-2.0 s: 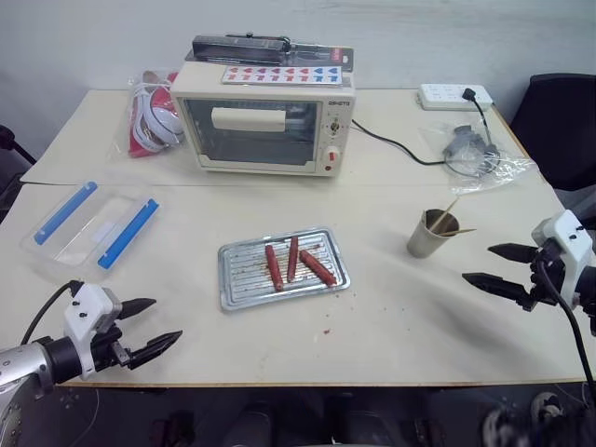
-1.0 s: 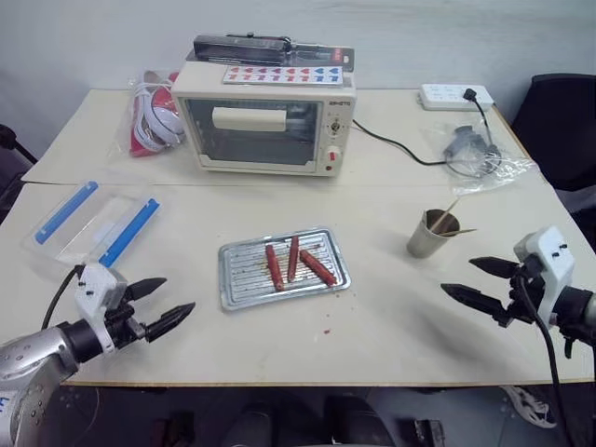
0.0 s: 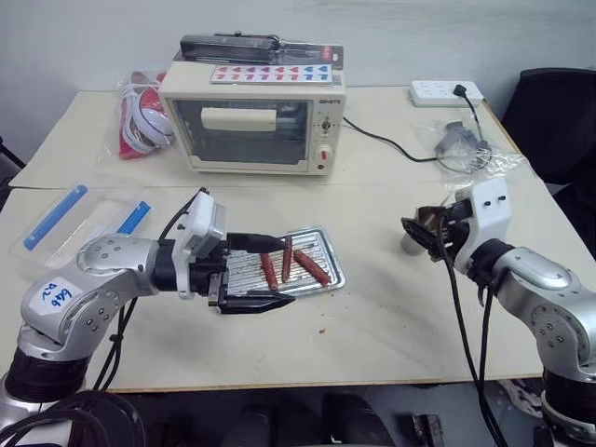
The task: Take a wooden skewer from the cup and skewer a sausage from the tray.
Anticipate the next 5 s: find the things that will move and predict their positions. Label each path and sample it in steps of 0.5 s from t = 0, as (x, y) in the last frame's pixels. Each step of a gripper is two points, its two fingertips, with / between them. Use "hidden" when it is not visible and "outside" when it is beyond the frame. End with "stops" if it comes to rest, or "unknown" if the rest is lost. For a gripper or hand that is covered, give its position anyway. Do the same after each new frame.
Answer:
wooden skewer: hidden hidden hidden (430, 196) (371, 181) (321, 189) (317, 192) (316, 189) stops
left gripper: (288, 245)/(296, 298) (293, 238)/(301, 291) (294, 232)/(304, 282) (298, 226)/(308, 275) (293, 210)/(308, 256) (292, 185)/(316, 222) (299, 185)/(314, 207) (305, 184)/(318, 202) (311, 188)/(317, 197) stops
right gripper: (426, 210)/(401, 219) (416, 203)/(401, 208) (422, 189)/(419, 192) (435, 162)/(432, 166) (392, 137)/(389, 142) (350, 151)/(348, 155) stops

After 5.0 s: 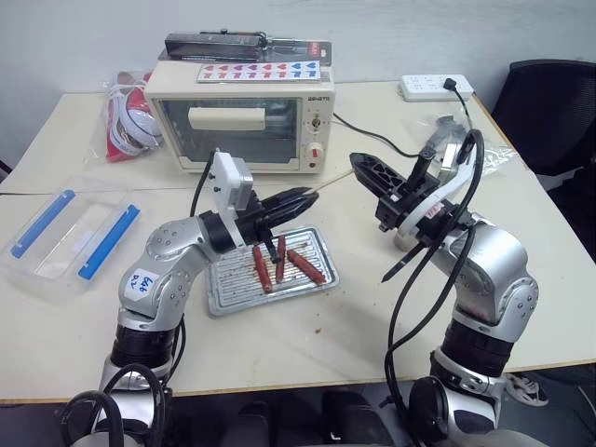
wooden skewer: (319, 187) (315, 182) (234, 230) (220, 243) (214, 247) (215, 241) (216, 236) (237, 245) (277, 265) (284, 270) (282, 267)
red sausage: (305, 266) (307, 266) (305, 266) (309, 266) (311, 267) (314, 267) (317, 268) (346, 254) (356, 267) (352, 267) (352, 274)
left gripper: (312, 188)/(319, 195) (306, 185)/(313, 191) (231, 229)/(238, 236) (206, 245)/(212, 252) (197, 249)/(203, 257) (200, 243)/(205, 251) (202, 237)/(208, 245) (220, 246)/(225, 253) (254, 262)/(259, 272) (264, 264)/(267, 276) (261, 262)/(264, 273)
right gripper: (352, 153)/(350, 156) (350, 160)/(353, 175) (357, 232)/(342, 244) (327, 249)/(312, 267) (314, 256)/(300, 276) (317, 258)/(306, 275) (320, 261)/(312, 274) (353, 248)/(346, 262) (364, 259)/(359, 277) (359, 260)/(356, 277) (359, 266)/(356, 283)

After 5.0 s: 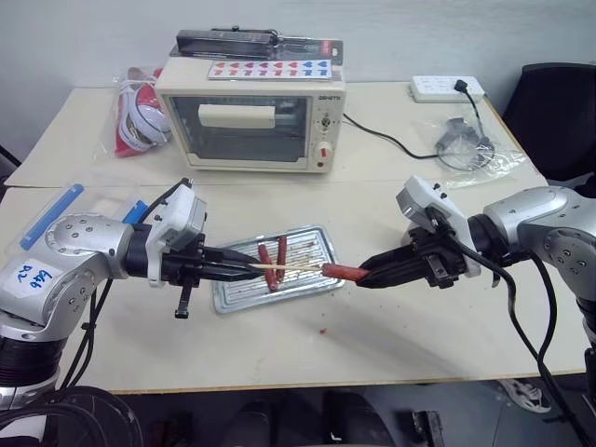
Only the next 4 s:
wooden skewer: (282, 267) (282, 266) (285, 267) (285, 267) (242, 243) (127, 220) (41, 217) (73, 231) (84, 250)
red sausage: (352, 274) (349, 275) (339, 272) (329, 267) (280, 227) (155, 192) (64, 187) (94, 207) (106, 223)
left gripper: (261, 262)/(264, 273) (264, 260)/(267, 272) (267, 262)/(270, 273) (266, 263)/(268, 274) (226, 250)/(233, 256) (114, 236)/(126, 238) (33, 227)/(43, 228) (47, 232)/(56, 239) (0, 244)/(6, 267)
right gripper: (359, 266)/(356, 283) (357, 267)/(353, 284) (349, 262)/(348, 282) (343, 255)/(345, 277) (335, 195)/(331, 222) (319, 189)/(316, 227) (317, 196)/(308, 237) (327, 194)/(314, 234) (329, 197)/(318, 237)

